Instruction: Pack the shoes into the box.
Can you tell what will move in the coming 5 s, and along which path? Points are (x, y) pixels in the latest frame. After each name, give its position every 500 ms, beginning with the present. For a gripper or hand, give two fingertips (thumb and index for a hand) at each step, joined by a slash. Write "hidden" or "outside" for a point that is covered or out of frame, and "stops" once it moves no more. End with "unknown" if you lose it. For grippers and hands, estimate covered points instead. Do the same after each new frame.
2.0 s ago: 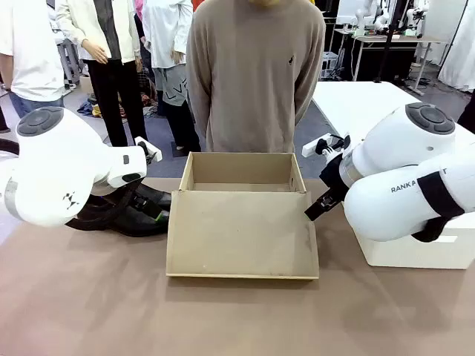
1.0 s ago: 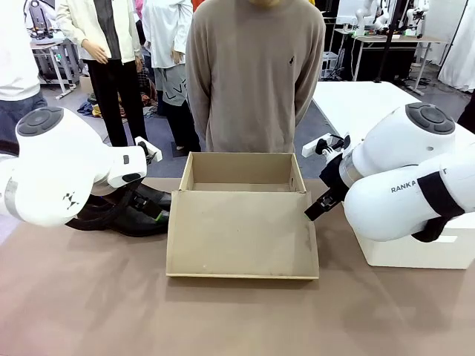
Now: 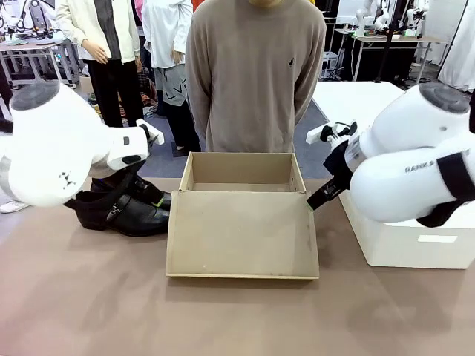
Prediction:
white tissue paper: (408, 183) (408, 183) (408, 183) (408, 183) (408, 183) (408, 183) (408, 183) (409, 183) (411, 178) (420, 157) (365, 92)
hand on the left: outside outside outside outside outside outside outside outside outside (242, 151)/(237, 159) (268, 113)/(283, 146)
hand on the right: outside outside outside (301, 177)/(304, 182) (302, 176)/(307, 180) (337, 145)/(344, 151) (383, 168)/(391, 170) (410, 183)/(423, 178) (408, 175)/(430, 162) (406, 116)/(420, 112) (333, 34)/(344, 39)
robot's left gripper: (159, 202)/(134, 187) (157, 178)/(131, 162) (151, 166)/(130, 146) (137, 162)/(131, 138) (126, 162)/(130, 136) (135, 155)/(135, 129) (136, 155)/(135, 129) (136, 155)/(135, 129) (130, 155)/(133, 128) (109, 143)/(119, 119) (98, 142)/(109, 121)
robot's right gripper: (335, 192)/(310, 208) (341, 168)/(317, 185) (345, 150)/(325, 169) (348, 142)/(341, 165) (351, 134)/(353, 160) stops

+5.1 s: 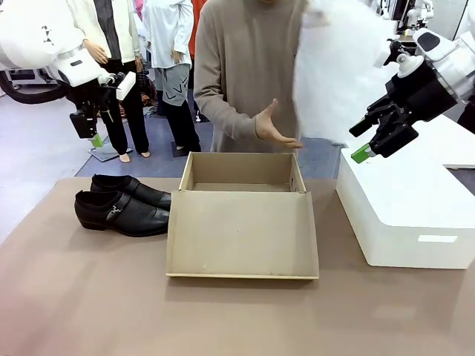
white tissue paper: (345, 73) (266, 73) (239, 136) (241, 171) (240, 187) (243, 196) (245, 208) (245, 212) (244, 213) (245, 204) (244, 204)
hand on the left: (276, 100)/(298, 141) (242, 104)/(251, 119) (200, 111)/(196, 122) (208, 97)/(208, 105) (225, 107)/(227, 117) (228, 141)/(232, 155) (229, 179)/(231, 193) (228, 188)/(229, 206) (229, 189)/(225, 210) (237, 195)/(226, 220) (220, 217)/(208, 238)
hand on the right: (310, 15)/(321, 22) (263, 6)/(271, 4) (291, 130)/(294, 139) (277, 172)/(292, 179) (270, 160)/(283, 169) (269, 120)/(270, 130) (257, 137)/(261, 144) (240, 159)/(246, 169) (226, 174)/(231, 188) (237, 187)/(243, 206) (247, 188)/(266, 237)
robot's left gripper: (98, 144)/(109, 123) (99, 145)/(111, 124) (100, 145)/(111, 125) (101, 152)/(111, 133) (107, 162)/(115, 145) (110, 163)/(117, 146) (111, 165)/(117, 148) (111, 168)/(120, 152) (116, 174)/(125, 158) (115, 177)/(124, 163) (114, 180)/(124, 167)

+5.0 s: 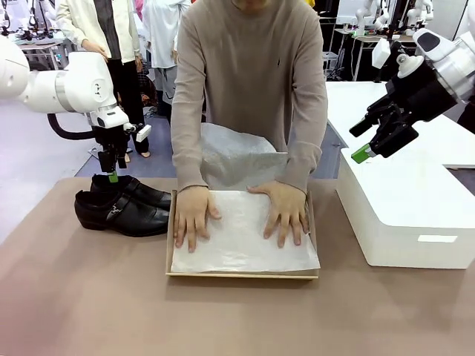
black leather shoe: (134, 194) (134, 194) (134, 194) (134, 194) (133, 193) (130, 189) (122, 172) (122, 151) (138, 136) (144, 136) (145, 136)
white tissue paper: (244, 204) (244, 209) (244, 214) stops
hand on the left: (220, 217)/(208, 238) (225, 156)/(223, 166) (220, 150)/(218, 159) (225, 124)/(220, 128) (205, 146)/(200, 151) (209, 154)/(204, 162) outside outside (304, 68)/(309, 80) stops
hand on the right: (247, 188)/(266, 237) (256, 155)/(256, 167) (269, 154)/(266, 164) (279, 148)/(277, 153) (303, 172)/(310, 176) (306, 177)/(313, 181) (301, 176)/(307, 180) (301, 177)/(305, 183) (308, 183)/(314, 191) (303, 183)/(308, 190) (301, 181)/(305, 189)
robot's left gripper: (114, 180)/(124, 167) (115, 187)/(125, 174) (116, 191)/(126, 180) (119, 191)/(124, 185) (119, 188)/(120, 187) (117, 185)/(118, 185) (106, 167)/(106, 167) (98, 141)/(98, 141) (115, 127)/(116, 126) (125, 129)/(125, 129) (125, 129)/(125, 128)

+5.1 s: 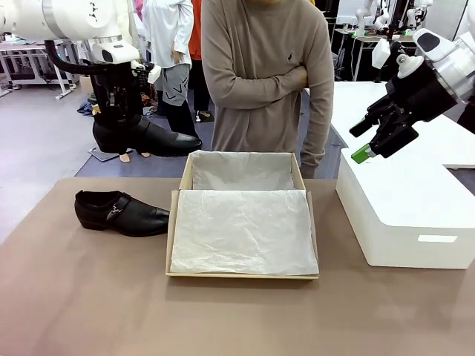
black leather shoe: (145, 136) (170, 136) (199, 137) (212, 139) (214, 141) (230, 150) (238, 159) (241, 165) (238, 171) (237, 179) (236, 188)
hand on the left: (305, 70)/(310, 83) (303, 76)/(306, 89) (297, 83)/(300, 96) (291, 98)/(295, 111) (286, 118)/(289, 132) (278, 137)/(279, 149) (268, 149)/(266, 160) outside outside outside outside
hand on the right: (301, 181)/(305, 188) (297, 179)/(301, 186) (293, 174)/(296, 181) outside outside outside outside outside outside outside outside
robot's left gripper: (125, 129)/(125, 129) (148, 127)/(148, 126) (183, 132)/(183, 131) (191, 133)/(191, 132) (191, 135)/(192, 134) (209, 143)/(209, 142) (216, 150)/(216, 149) (218, 157)/(218, 157) (217, 164)/(217, 164) (215, 167)/(215, 166) (216, 168)/(215, 161)

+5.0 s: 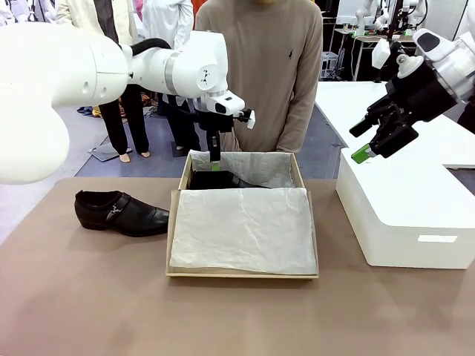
black leather shoe: (236, 188) (236, 188) (236, 188) (236, 188) (236, 188) (236, 188) (236, 187) (237, 184) (241, 175) (242, 178) (243, 179)
hand on the left: outside outside outside outside (256, 148)/(250, 151) (258, 138)/(255, 144) (237, 159)/(234, 168) (217, 182)/(214, 191) (225, 172)/(222, 179) (215, 162)/(215, 175) (201, 139)/(193, 148)
hand on the right: outside outside outside (289, 168)/(292, 175) (292, 167)/(297, 173) (285, 154)/(289, 163) (267, 162)/(270, 173) (252, 175)/(254, 186) (261, 180)/(258, 189) (257, 173)/(255, 184) (254, 163)/(257, 180)
robot's left gripper: (216, 168)/(215, 161) (209, 148)/(208, 136) (208, 146)/(207, 133) (208, 146)/(207, 133) (207, 145)/(207, 131) (179, 136)/(183, 121) (129, 143)/(140, 127) (117, 153)/(129, 138) (119, 150)/(131, 135) (113, 157)/(124, 142) (101, 174)/(110, 159)

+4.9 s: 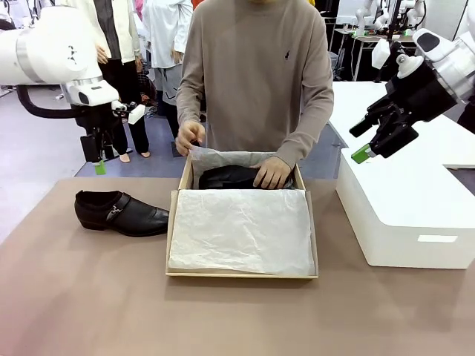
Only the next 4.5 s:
hand on the left: (200, 141)/(193, 148) (201, 133)/(194, 145) (206, 148)/(195, 156) (228, 168)/(229, 179) (231, 180)/(223, 189) (225, 181)/(216, 192) (232, 138)/(225, 148) (223, 130)/(218, 139) (207, 154)/(202, 163) outside
hand on the right: (250, 167)/(254, 186) (269, 145)/(267, 154) (278, 151)/(286, 157) (261, 165)/(268, 178) (249, 166)/(257, 187) (248, 161)/(260, 190) (287, 142)/(297, 159) (313, 153)/(319, 159) (310, 181)/(316, 187) (310, 182)/(316, 187)
robot's left gripper: (101, 172)/(112, 157) (99, 178)/(108, 161) (98, 179)/(109, 162) (98, 179)/(109, 163) (97, 186)/(107, 169) (98, 193)/(108, 177) (98, 198)/(109, 183) (99, 199)/(109, 184) (100, 204)/(111, 189) (103, 205)/(113, 191)

